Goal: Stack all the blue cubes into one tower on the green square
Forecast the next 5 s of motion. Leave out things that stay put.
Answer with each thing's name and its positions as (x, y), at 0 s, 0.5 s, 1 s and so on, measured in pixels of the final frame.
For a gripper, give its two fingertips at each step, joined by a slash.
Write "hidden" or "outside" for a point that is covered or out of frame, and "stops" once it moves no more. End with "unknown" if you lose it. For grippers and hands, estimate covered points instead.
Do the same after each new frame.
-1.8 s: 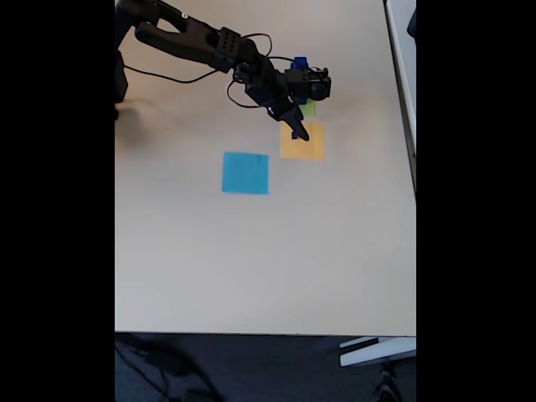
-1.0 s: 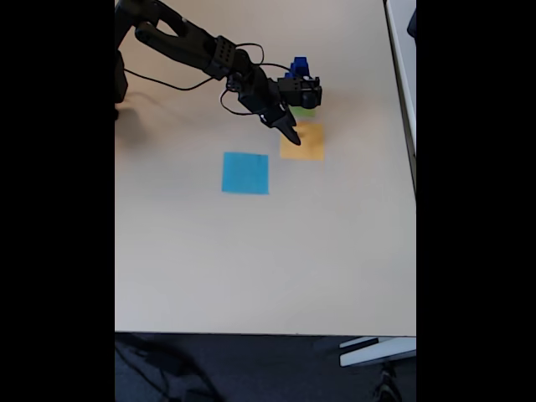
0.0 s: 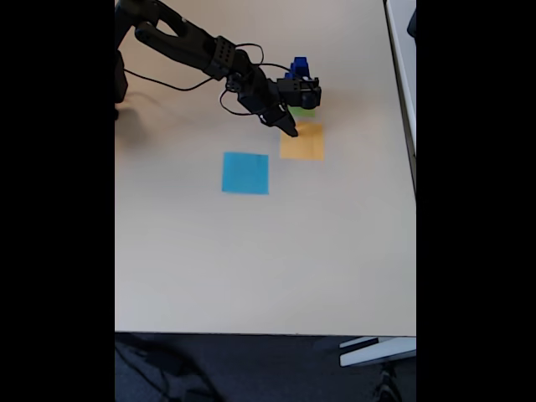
gripper: (298, 126)/(299, 133) (295, 128)/(296, 134) (294, 128)/(295, 130) (295, 116)/(296, 118) (298, 95)/(298, 97) (307, 69)/(307, 72) (306, 62)/(306, 65) (306, 58)/(306, 61) stops

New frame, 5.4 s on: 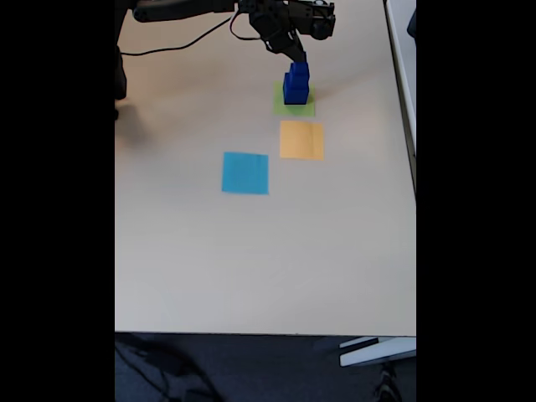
gripper: (305, 55)/(305, 57) (305, 55)/(305, 57) (305, 55)/(305, 58) (303, 57)/(303, 60) (303, 58)/(304, 63) (306, 56)/(307, 64) (317, 38)/(320, 46) (307, 12)/(307, 12) (300, 29)/(300, 29) (300, 35)/(300, 36) (294, 42)/(294, 43)

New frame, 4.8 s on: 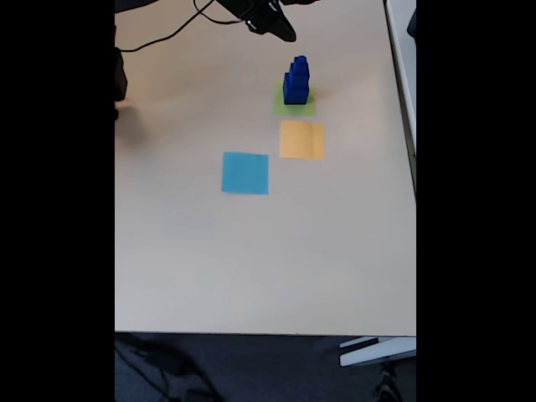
gripper: (296, 39)/(296, 39) (293, 43)/(293, 43) (288, 37)/(288, 37) (286, 34)/(286, 35) (285, 36)/(285, 36) (284, 38)/(284, 38) (284, 37)/(284, 38) (288, 38)/(288, 38) (289, 46)/(289, 46) (291, 52)/(291, 52) (292, 57)/(292, 57)

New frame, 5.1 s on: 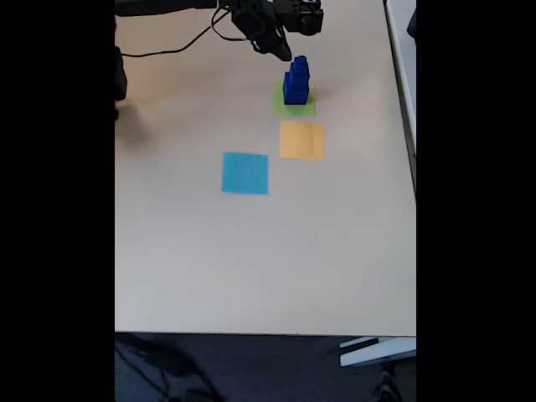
gripper: (292, 58)/(292, 58) (293, 59)/(293, 59) (296, 62)/(296, 62) (296, 64)/(296, 64) (297, 64)/(297, 64) (298, 64)/(298, 64) (297, 66)/(297, 66) stops

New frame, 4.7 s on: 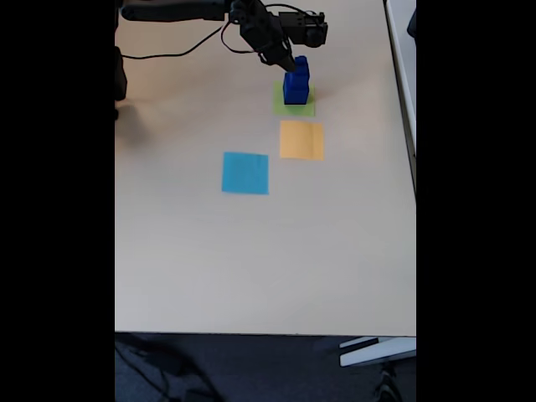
gripper: (296, 69)/(296, 69) (295, 70)/(295, 70) (295, 72)/(295, 72) (294, 79)/(294, 79) (294, 81)/(294, 81) (297, 79)/(297, 79) (298, 77)/(298, 78) stops

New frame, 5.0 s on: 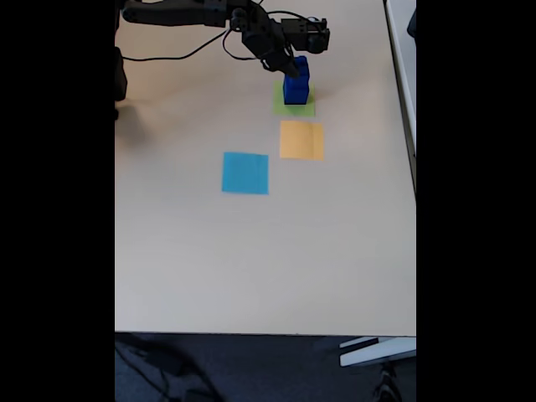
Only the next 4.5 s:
gripper: (300, 74)/(300, 74) (299, 71)/(299, 71) (302, 73)/(302, 73) (304, 73)/(304, 73) (307, 73)/(307, 73) (306, 76)/(306, 76) (310, 73)/(310, 73) stops

